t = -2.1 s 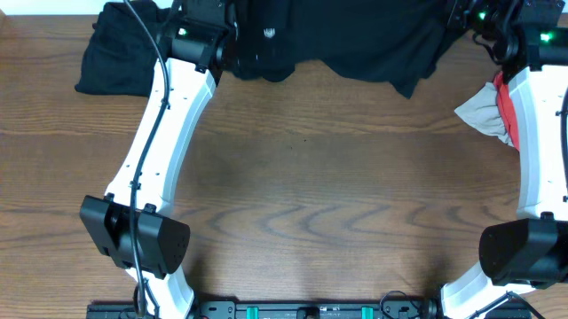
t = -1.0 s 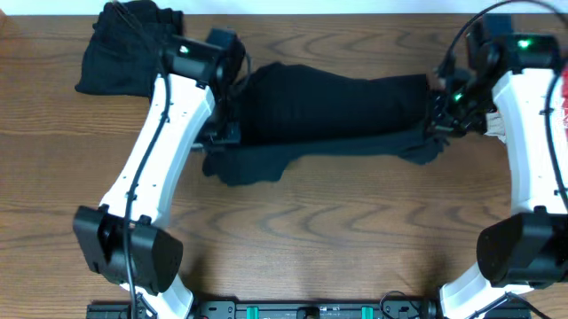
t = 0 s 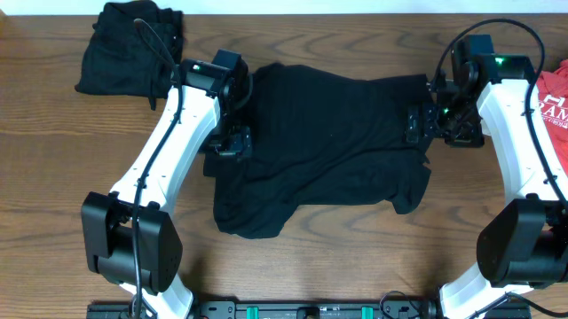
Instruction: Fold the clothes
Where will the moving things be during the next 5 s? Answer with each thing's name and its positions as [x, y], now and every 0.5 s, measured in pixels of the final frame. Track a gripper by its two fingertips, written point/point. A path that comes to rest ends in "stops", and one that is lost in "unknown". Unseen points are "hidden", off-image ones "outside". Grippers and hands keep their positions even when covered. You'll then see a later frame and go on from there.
black polo shirt: [316, 144] [316, 144] [316, 144] [317, 143] [318, 143] [318, 143] [318, 142] [318, 142] [322, 162] [336, 186] [328, 177]
robot's left gripper: [188, 161]/[233, 160] [198, 198]/[241, 196] [218, 229]/[258, 222] [230, 223]/[252, 219] [237, 222]/[246, 220] [237, 222]/[246, 220] [240, 225]/[241, 225] [237, 204]/[238, 204] [219, 176]/[220, 176] [184, 165]/[185, 165] [171, 155]/[173, 156]
robot's right gripper: [406, 141]/[450, 146] [401, 165]/[445, 170] [401, 164]/[445, 170] [406, 161]/[439, 166] [399, 188]/[429, 194] [393, 196]/[420, 203] [407, 195]/[407, 195] [422, 175]/[422, 175] [463, 136]/[463, 136] [523, 121]/[523, 121] [539, 115]/[539, 115]

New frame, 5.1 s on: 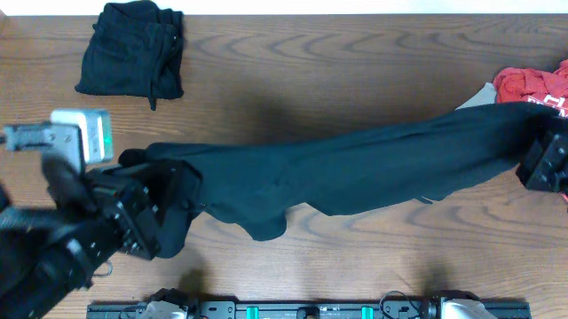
black polo shirt: [325, 174] [335, 114] [305, 37] [301, 78] [305, 145] [304, 158] stops
robot's left gripper: [175, 154]/[177, 154] [223, 22]/[225, 22] outside [196, 99]/[197, 99] [190, 155]/[209, 152] [175, 160]/[222, 153] [189, 132]/[220, 127] [197, 103]/[226, 99] [208, 104]/[235, 101] [213, 101]/[239, 101] [217, 111]/[242, 110]
robot's right gripper: [534, 113]/[534, 113] [490, 8]/[490, 8] outside [448, 65]/[448, 65] [419, 126]/[454, 129] [412, 128]/[456, 130] [410, 106]/[452, 108] [403, 103]/[442, 105] [404, 100]/[441, 103] [398, 106]/[434, 109] [402, 111]/[431, 113]

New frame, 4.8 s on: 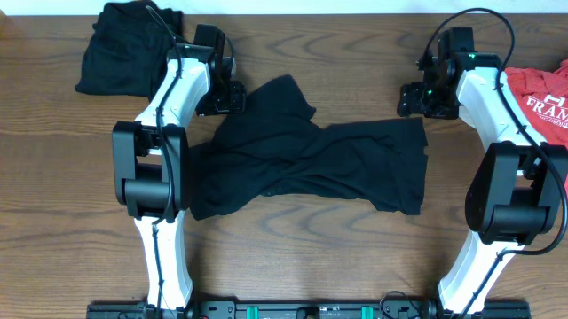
black polo shirt: [304, 158] [304, 158] [304, 158] [304, 158] [304, 158] [304, 158] [305, 139] [308, 113] [307, 84] [311, 106] [302, 169]
robot's left gripper: [216, 111]/[242, 110] [217, 111]/[242, 110] [221, 115]/[246, 114] [224, 115]/[246, 115] [224, 116]/[246, 115] [230, 116]/[240, 116] [235, 101]/[236, 101] [231, 75]/[231, 75] [200, 35]/[201, 35] [176, 57]/[177, 57] [130, 145]/[132, 145]
robot's right gripper: [401, 110]/[431, 112] [399, 119]/[429, 121] [398, 118]/[429, 120] [399, 118]/[427, 119] [399, 123]/[425, 122] [409, 120]/[413, 119] [414, 94]/[414, 94] [425, 60]/[425, 60] [457, 25]/[457, 25] [492, 26]/[492, 26] [523, 84]/[523, 84]

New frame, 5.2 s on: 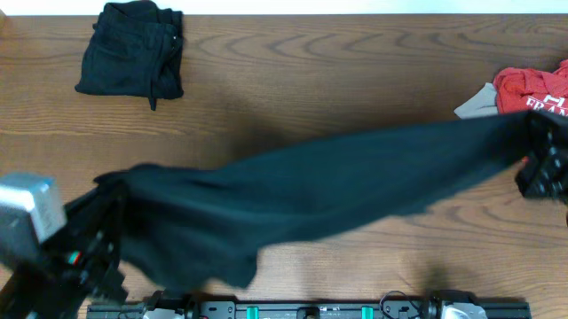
black polo shirt: [297, 197] [304, 180] [313, 160] [316, 151] [313, 151] [311, 151] stops
robot's left gripper: [116, 178]/[118, 178] [132, 145]/[133, 145] [189, 71]/[195, 70] [214, 64]/[224, 63] [210, 73]/[245, 71] [224, 91]/[258, 89] [237, 103]/[269, 102] [253, 94]/[258, 94] [247, 62]/[249, 62] [217, 56]/[241, 55] [239, 74]/[269, 77]
robot's right gripper: [535, 112]/[535, 112] [531, 100]/[531, 100] [476, 61]/[476, 61] [434, 54]/[434, 54] [428, 59]/[428, 59] [428, 59]/[428, 59] [428, 60]/[428, 60] [429, 60]/[429, 60] [432, 49]/[432, 49] [423, 56]/[438, 58] [418, 51]/[457, 56]

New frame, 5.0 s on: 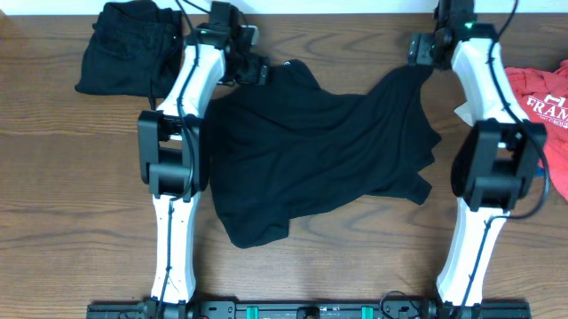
black polo shirt: [309, 147] [309, 147] [309, 147] [309, 147] [305, 138] [302, 129] stops
robot's left gripper: [239, 74]/[269, 77] [250, 76]/[279, 81] [248, 77]/[268, 81] [260, 71]/[260, 71] [237, 47]/[238, 47] [188, 54]/[221, 50] [201, 53]/[242, 52] [224, 72]/[268, 79] [222, 80]/[266, 87] [221, 86]/[265, 92] [221, 87]/[265, 93]
robot's right gripper: [418, 51]/[457, 56] [420, 49]/[462, 54] [418, 59]/[460, 65] [417, 62]/[459, 67] [417, 64]/[459, 70] [412, 67]/[454, 72] [403, 91]/[448, 96] [442, 120]/[501, 131] [431, 182]/[483, 198] [388, 205]/[427, 218] [384, 192]/[422, 206]

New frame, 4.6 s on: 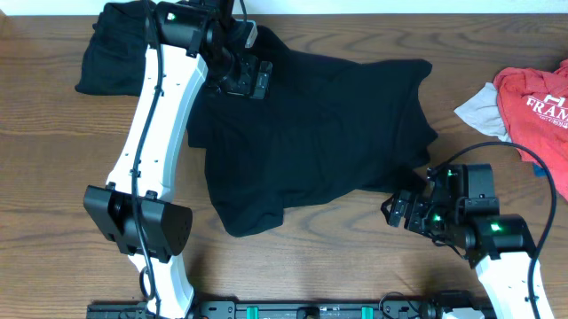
black polo shirt: [302, 129] [302, 129] [302, 129] [302, 129] [302, 129] [302, 130] [308, 135] [321, 148] stops
robot's left gripper: [221, 86]/[265, 92] [220, 87]/[265, 93] [220, 87]/[264, 93] [220, 87]/[264, 94] [220, 87]/[264, 94] [220, 87]/[264, 94] [219, 87]/[264, 94] [217, 89]/[262, 95] [217, 115]/[262, 120] [249, 155]/[277, 161] [263, 181]/[273, 182]
robot's right gripper: [385, 206]/[423, 219] [387, 186]/[425, 201] [391, 177]/[428, 189] [392, 180]/[427, 191] [391, 178]/[423, 188] [400, 187]/[413, 191] [418, 209]/[418, 209] [438, 215]/[450, 221] [430, 197]/[466, 215] [441, 125]/[451, 129] [432, 122]/[436, 124]

